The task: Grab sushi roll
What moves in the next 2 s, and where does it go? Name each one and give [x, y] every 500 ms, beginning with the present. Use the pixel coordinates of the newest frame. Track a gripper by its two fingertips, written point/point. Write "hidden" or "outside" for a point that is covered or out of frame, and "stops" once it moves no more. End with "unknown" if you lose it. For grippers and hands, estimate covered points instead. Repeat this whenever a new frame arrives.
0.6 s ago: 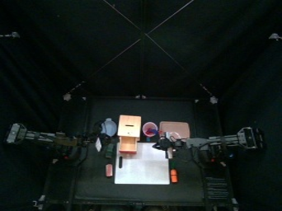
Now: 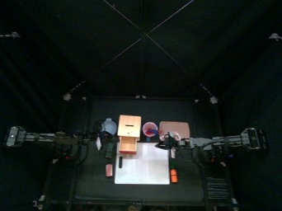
left gripper: [119, 141]/[119, 138] [115, 142]/[115, 139] [111, 145]/[112, 143] [111, 150]/[112, 148] [113, 154]/[115, 152]

